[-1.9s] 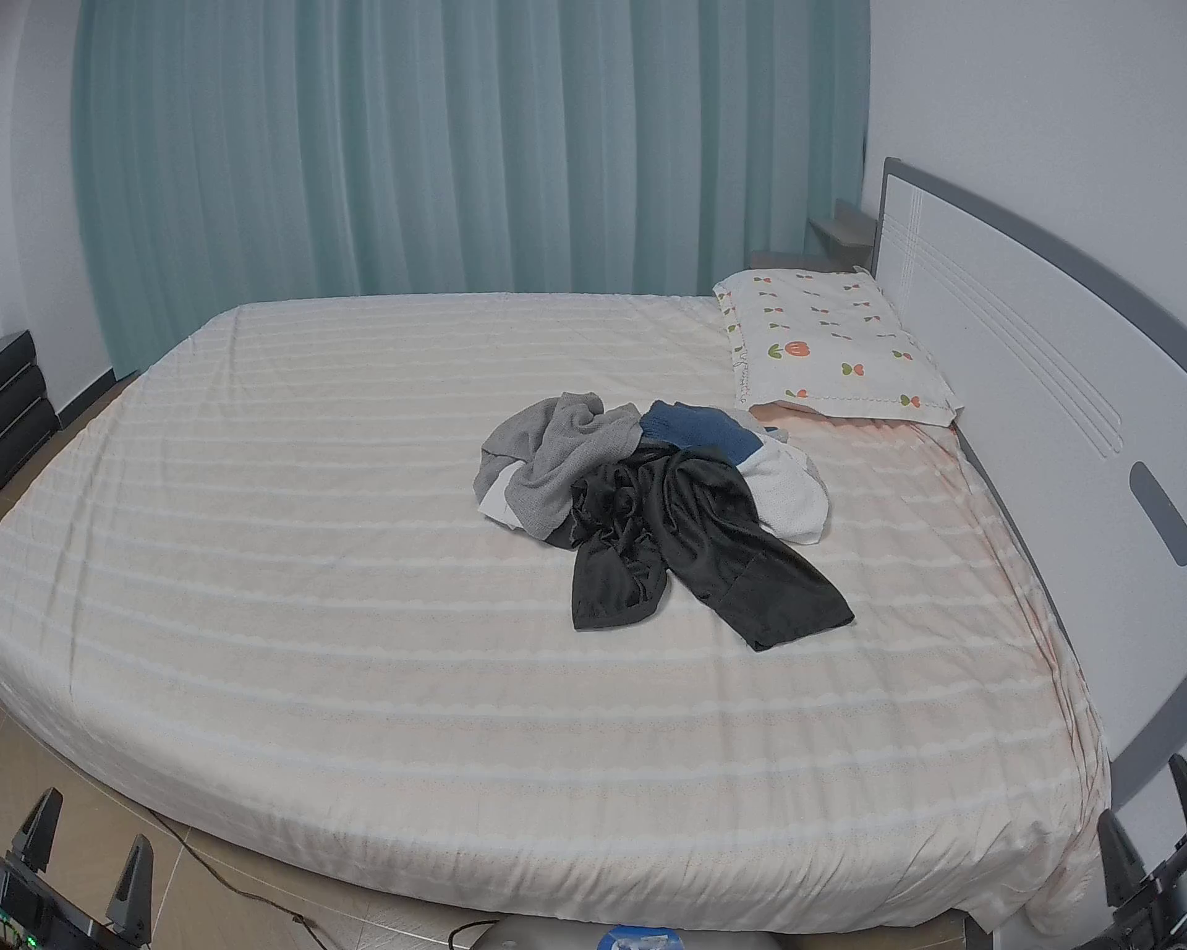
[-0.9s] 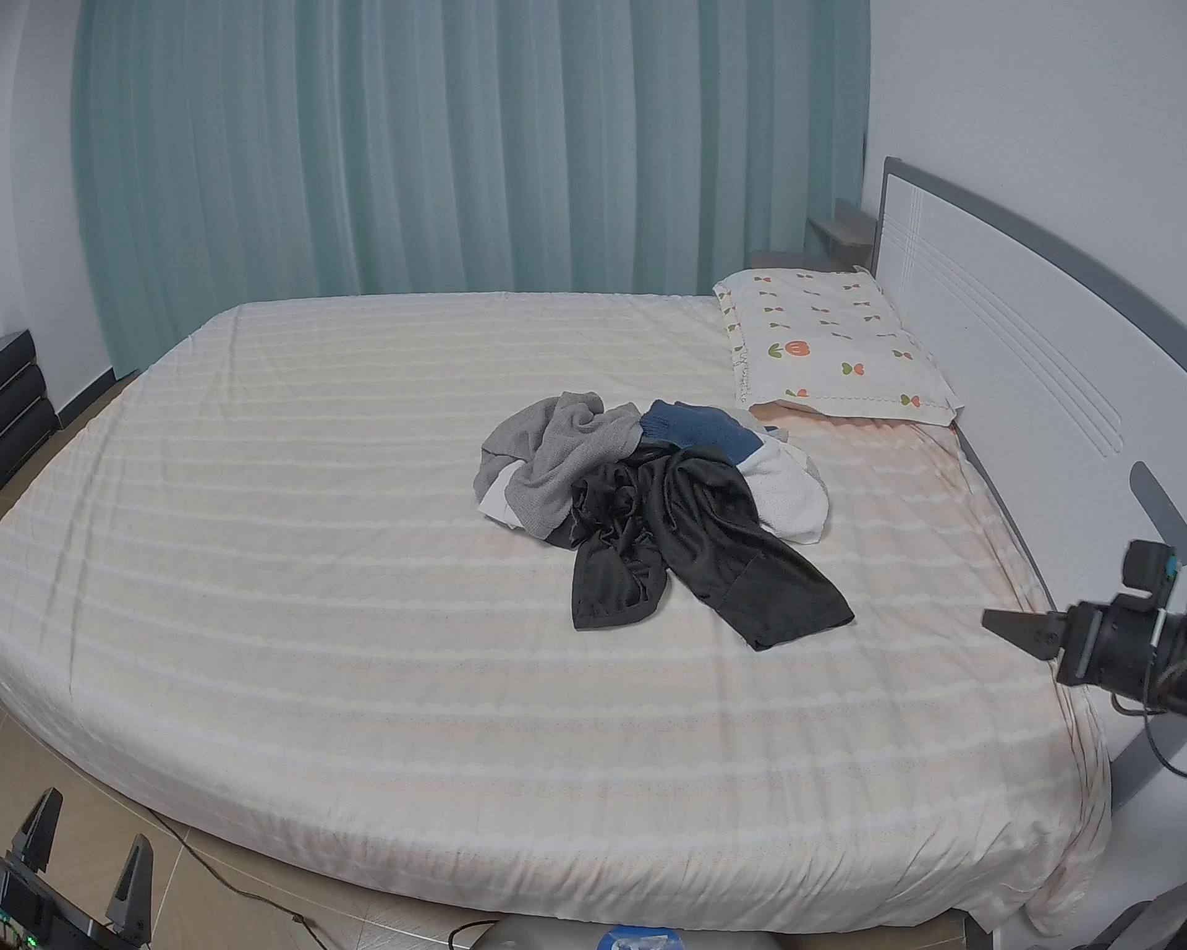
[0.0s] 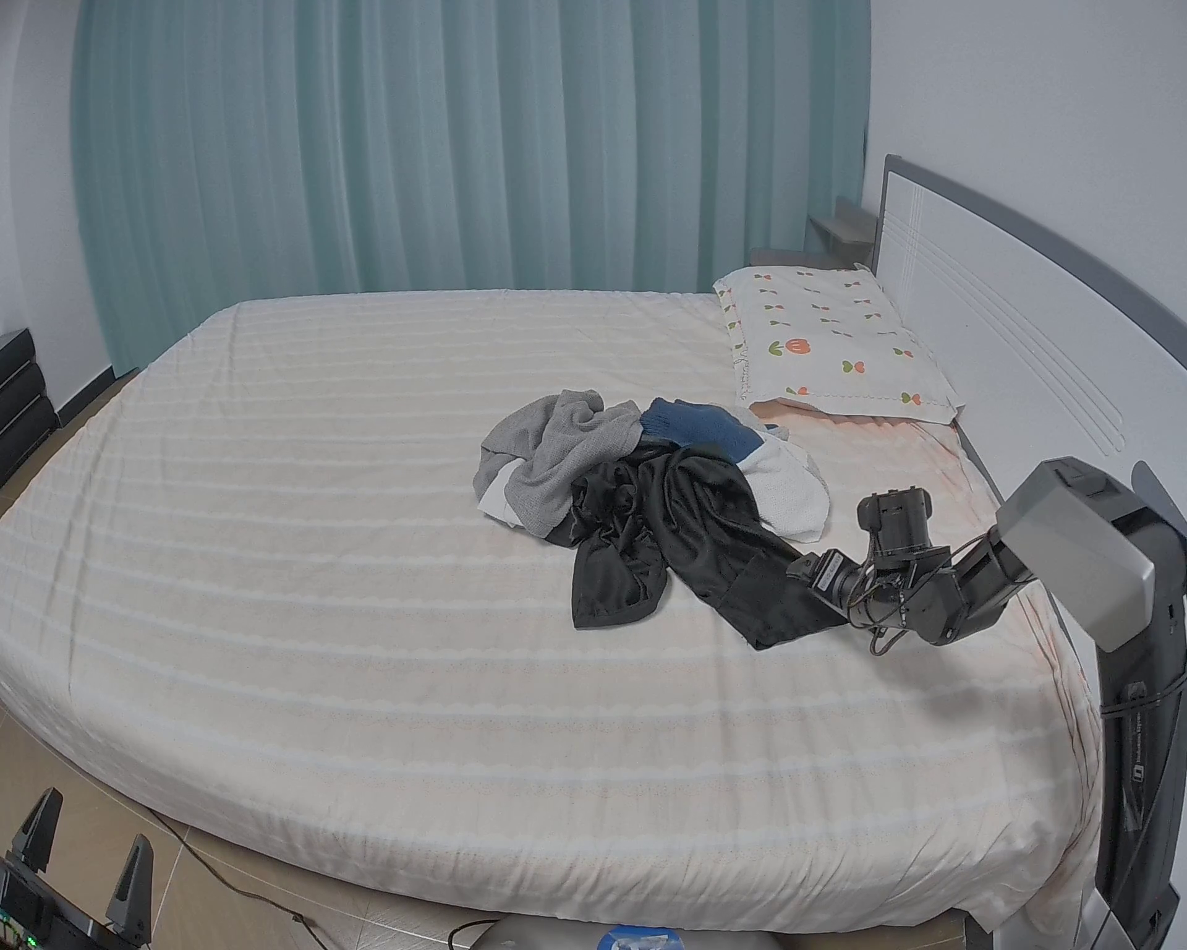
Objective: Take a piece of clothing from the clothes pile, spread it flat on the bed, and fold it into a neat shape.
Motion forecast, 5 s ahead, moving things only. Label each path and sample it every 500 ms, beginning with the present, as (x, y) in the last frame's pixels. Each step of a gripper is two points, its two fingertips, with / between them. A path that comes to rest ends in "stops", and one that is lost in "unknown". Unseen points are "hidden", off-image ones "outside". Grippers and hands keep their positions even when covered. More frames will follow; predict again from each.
black T-shirt: (697, 545) (697, 545) (698, 545) (704, 551) (718, 574) (756, 578) (777, 577) (775, 571) (775, 567) (785, 553) (803, 552)
robot's left gripper: (58, 791)/(142, 837) (58, 791)/(141, 837) (58, 791)/(141, 836) (58, 791)/(141, 836) (58, 791)/(143, 838) (17, 740)/(92, 797) (104, 624)/(186, 691) (332, 620)/(433, 657) (530, 663)/(633, 688) (587, 654)/(685, 658) (595, 656)/(688, 651)
robot's right gripper: (795, 563)/(852, 604) (776, 570)/(830, 611) (802, 589)/(805, 591) (815, 600)/(818, 602) (864, 618)/(867, 621) (938, 516)/(939, 520) (921, 449)/(922, 453) (902, 438)/(903, 442) (899, 433)/(900, 437) (897, 395)/(898, 400) (910, 326)/(909, 332)

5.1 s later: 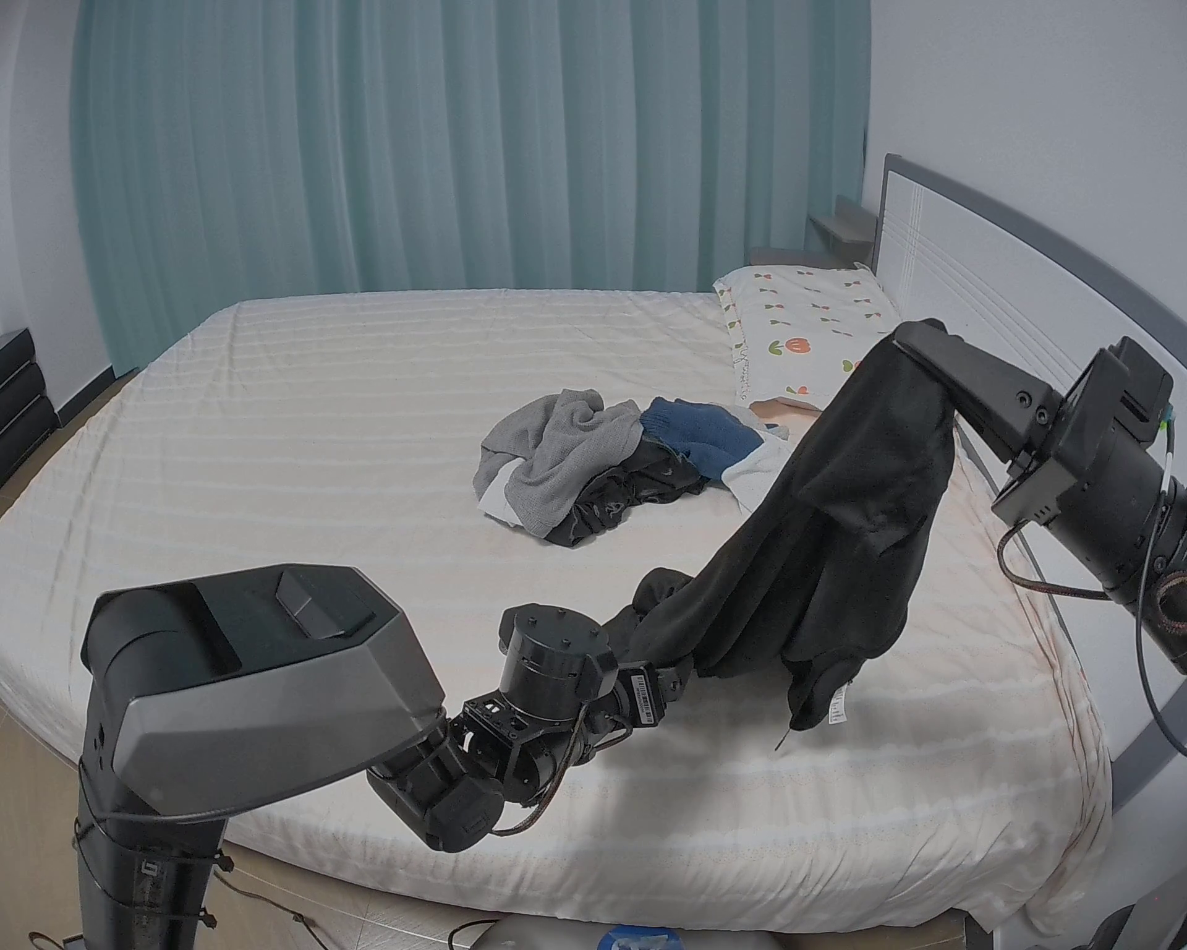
black T-shirt: (807, 553) (809, 553) (787, 575) (765, 596) (750, 527) (706, 606) (705, 649) (697, 627) (686, 625) (683, 625) (678, 616)
robot's left gripper: (592, 665)/(684, 655) (593, 682)/(679, 663) (633, 676)/(646, 672) (597, 605)/(603, 602) (529, 438)/(536, 433) (477, 516)/(482, 511) (491, 593)/(496, 588) (492, 588)/(498, 583) (470, 577)/(474, 572) (445, 550)/(449, 544) (432, 537)/(437, 531)
robot's right gripper: (919, 313)/(918, 319) (934, 282)/(933, 288) (918, 298)/(917, 304) (911, 337)/(912, 342) (884, 217)/(885, 222) (877, 396)/(878, 400) (854, 477)/(856, 481) (847, 484)/(849, 488) (843, 486)/(845, 490) (851, 479)/(853, 483) (864, 461)/(867, 465)

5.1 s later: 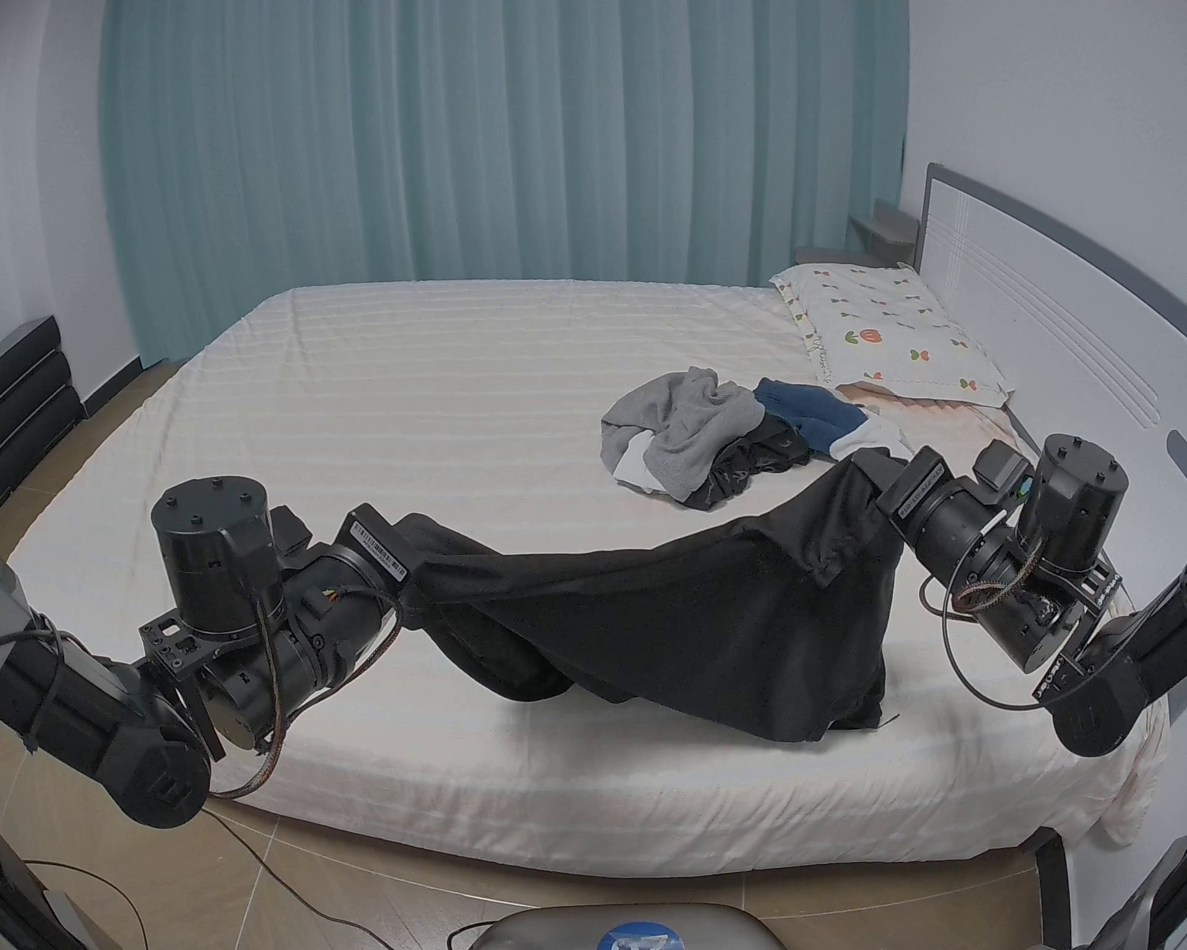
black T-shirt: (677, 614) (668, 599) (664, 592) (666, 596) (668, 605) (660, 566) (681, 499) (687, 491) (674, 535) (668, 593) (664, 655)
robot's left gripper: (428, 533)/(433, 527) (409, 512)/(413, 506) (399, 497)/(402, 491) (399, 503)/(403, 497) (407, 518)/(411, 511) (393, 495)/(397, 489) (371, 424)/(374, 417) (390, 417)/(394, 410) (423, 441)/(427, 435) (452, 477)/(456, 472) (476, 524)/(480, 520)
robot's right gripper: (866, 445)/(869, 448) (873, 425)/(875, 429) (878, 406)/(880, 410) (877, 414)/(879, 418) (880, 426)/(882, 430) (929, 354)/(931, 358) (1013, 201)/(1014, 206) (968, 184)/(971, 189) (898, 237)/(901, 241) (855, 301)/(858, 304) (818, 391)/(821, 393)

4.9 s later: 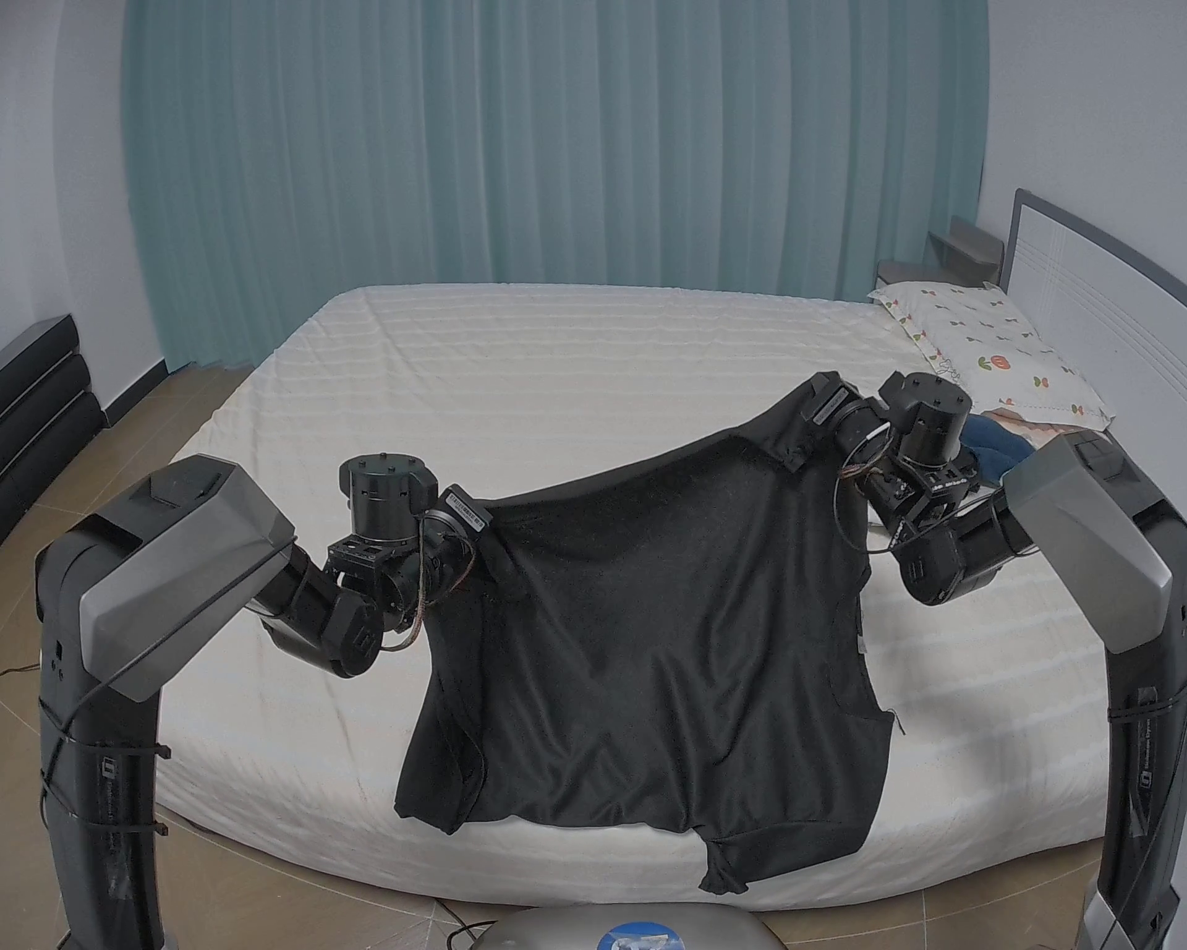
black T-shirt: (666, 646) (655, 690) (651, 692) stops
robot's left gripper: (471, 516)/(475, 512) (464, 577)/(508, 528) (437, 574)/(486, 518) (444, 591)/(488, 529) (423, 617)/(474, 555) (400, 614)/(448, 549) (402, 665)/(451, 602) (419, 705)/(471, 645) (427, 716)/(494, 670) (433, 732)/(506, 695) (433, 728)/(472, 713)
robot's right gripper: (823, 373)/(826, 376) (781, 450)/(821, 476) (798, 456)/(850, 493) (810, 502)/(862, 541) (820, 568)/(871, 606) (842, 606)/(891, 643) (863, 654)/(909, 691) (864, 688)/(912, 721) stops

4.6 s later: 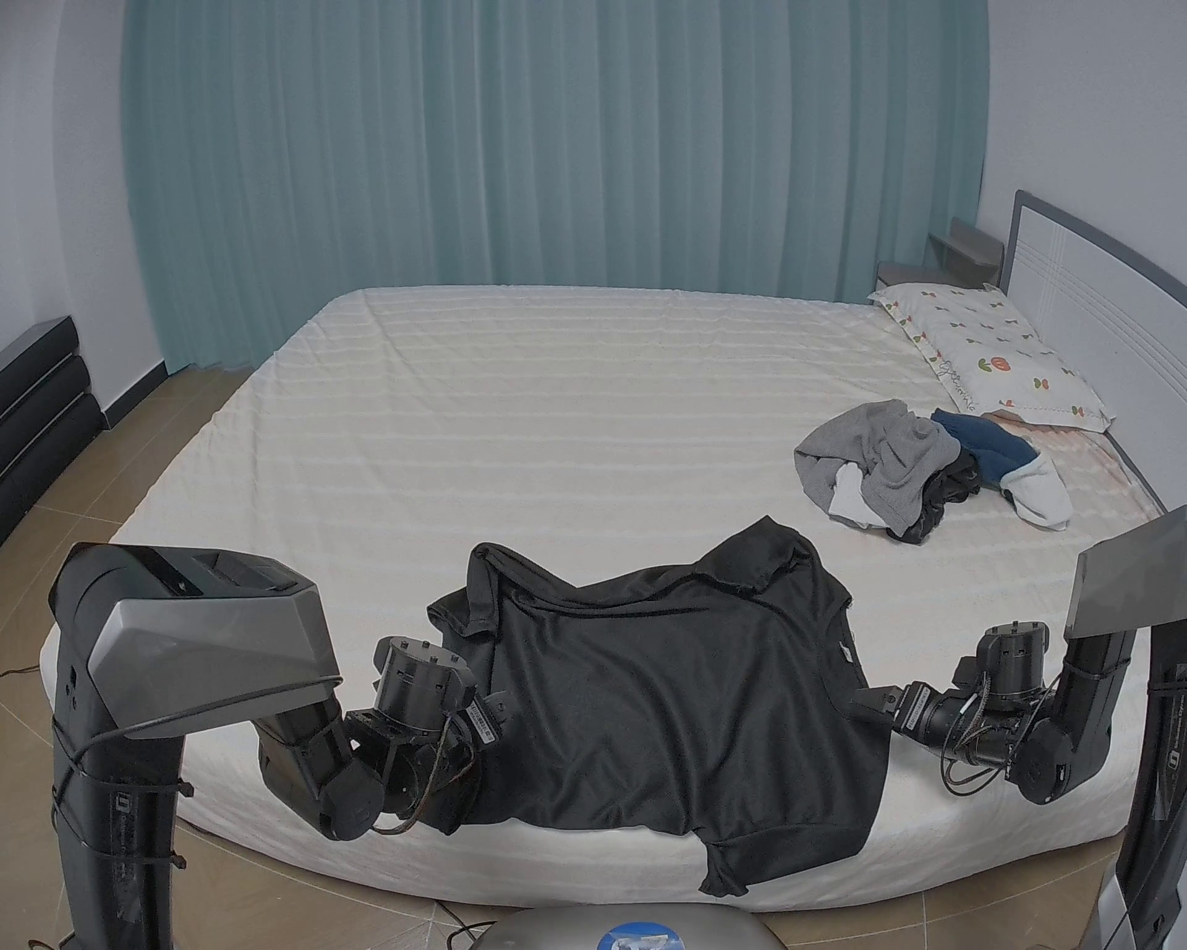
robot's left gripper: (428, 731)/(503, 696) (440, 722)/(452, 718) (387, 687)/(390, 685) (337, 662)/(340, 660) (310, 674)/(343, 651) (347, 661)/(401, 606) (406, 712)/(466, 663) (413, 733)/(478, 690) (404, 703)/(407, 701) (356, 696)/(359, 693) (345, 710)/(376, 689)
robot's right gripper: (858, 688)/(908, 719) (858, 688)/(908, 719) (860, 687)/(910, 718) (862, 686)/(911, 718) (862, 686)/(911, 717) (860, 687)/(909, 718) (859, 688)/(908, 719) (858, 688)/(908, 719) (858, 689)/(908, 720) (859, 692)/(909, 723) (843, 707)/(892, 737)

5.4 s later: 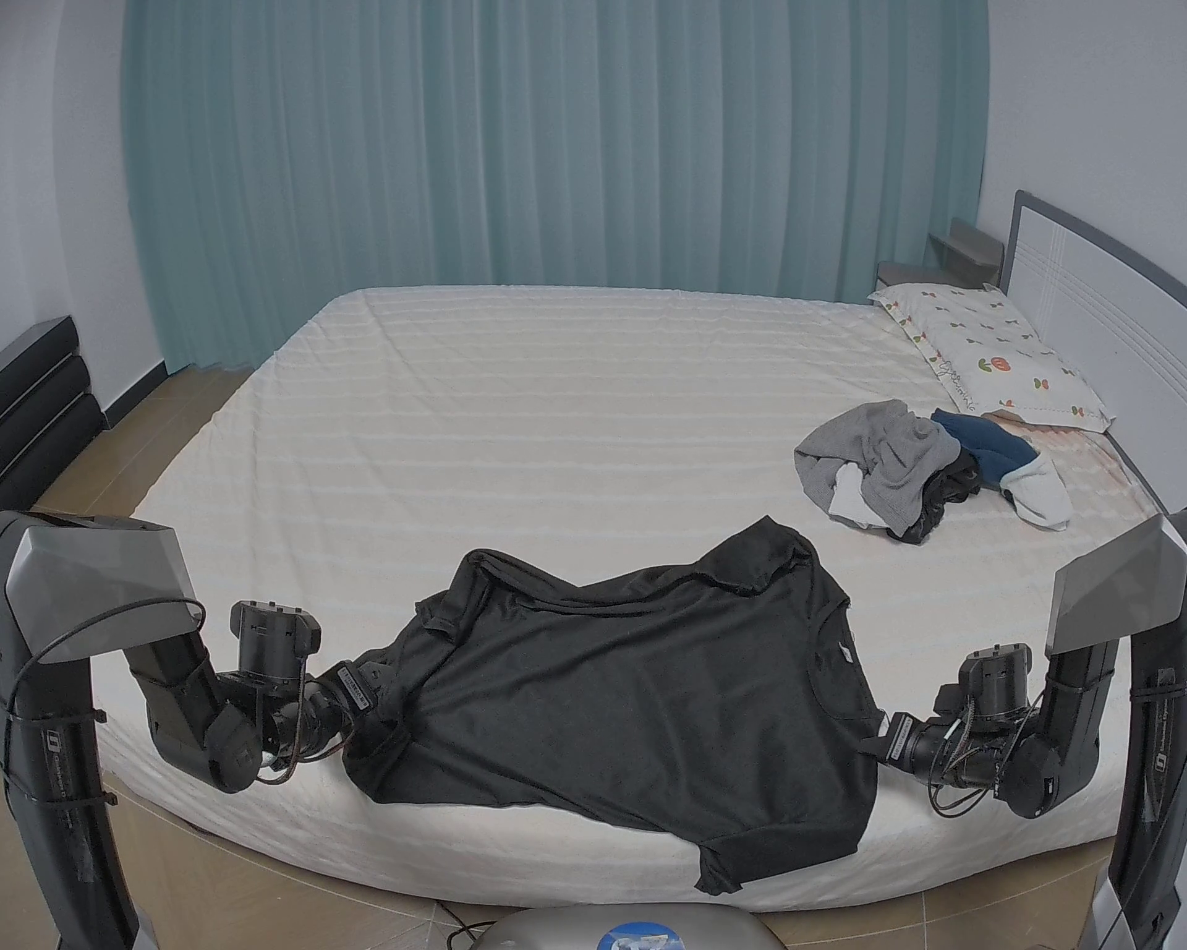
black T-shirt: (627, 696) (639, 695) (653, 688) (653, 688) (653, 688) (649, 688) (642, 692) (636, 692) (636, 692) (638, 696) (641, 700)
robot's left gripper: (328, 715)/(390, 673) (329, 719)/(391, 677) (354, 735)/(418, 695) (389, 748)/(440, 721) (402, 760)/(406, 759) (353, 766)/(356, 765) (324, 751)/(329, 749) (299, 740)/(362, 700) (326, 734)/(388, 687) stops
robot's right gripper: (865, 736)/(869, 738) (913, 687)/(916, 689) (927, 672)/(930, 674) (913, 670)/(934, 688) (901, 662)/(943, 697) (900, 666)/(943, 701) (898, 667)/(941, 703) (875, 697)/(919, 729) (849, 751)/(894, 766) (882, 762)/(885, 763) (912, 801)/(916, 801)

